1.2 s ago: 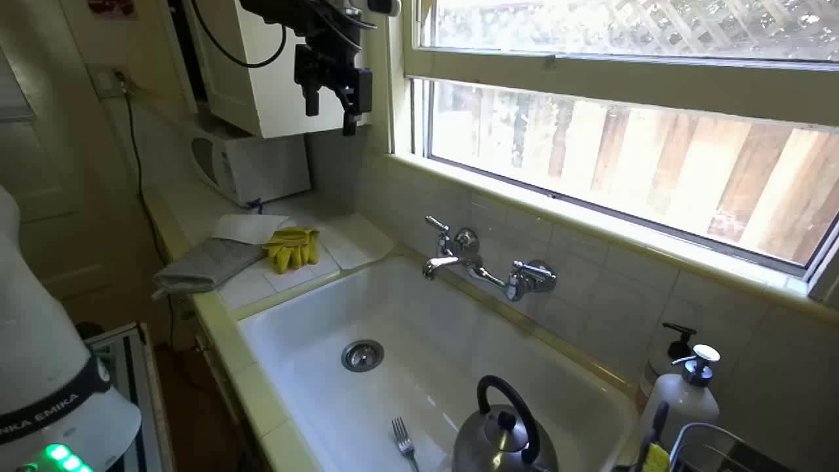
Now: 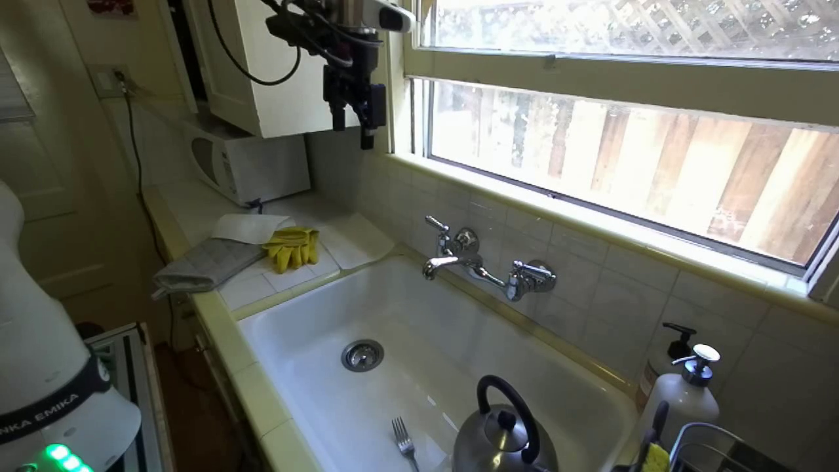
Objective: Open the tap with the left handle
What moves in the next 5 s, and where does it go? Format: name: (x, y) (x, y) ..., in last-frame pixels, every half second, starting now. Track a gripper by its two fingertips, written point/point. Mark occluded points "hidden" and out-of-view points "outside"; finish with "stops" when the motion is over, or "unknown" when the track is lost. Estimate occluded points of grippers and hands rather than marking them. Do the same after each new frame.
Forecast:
gripper: (367, 150)/(340, 134) (385, 190)/(376, 173) (397, 213)/(402, 194) (410, 221)/(421, 202) (410, 221)/(422, 202) (418, 227)/(428, 208) (425, 232)/(434, 213) (428, 231)/(435, 216) (430, 230)/(433, 223) stops

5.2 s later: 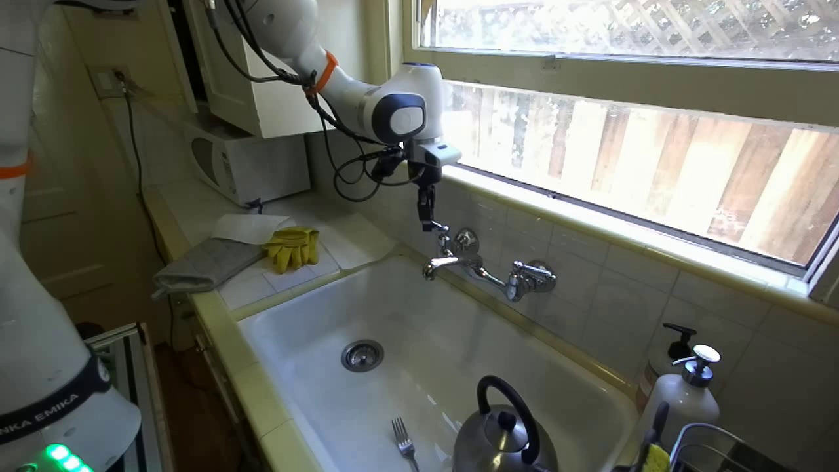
gripper: (428, 231)/(429, 224) (426, 232)/(426, 225) (419, 244)/(419, 236) (420, 251)/(420, 243) (420, 248)/(420, 240) (420, 247)/(420, 229) (417, 240)/(414, 220) (425, 238)/(413, 218) (430, 236)/(411, 216) (438, 236)/(416, 217) (445, 239)/(422, 220)

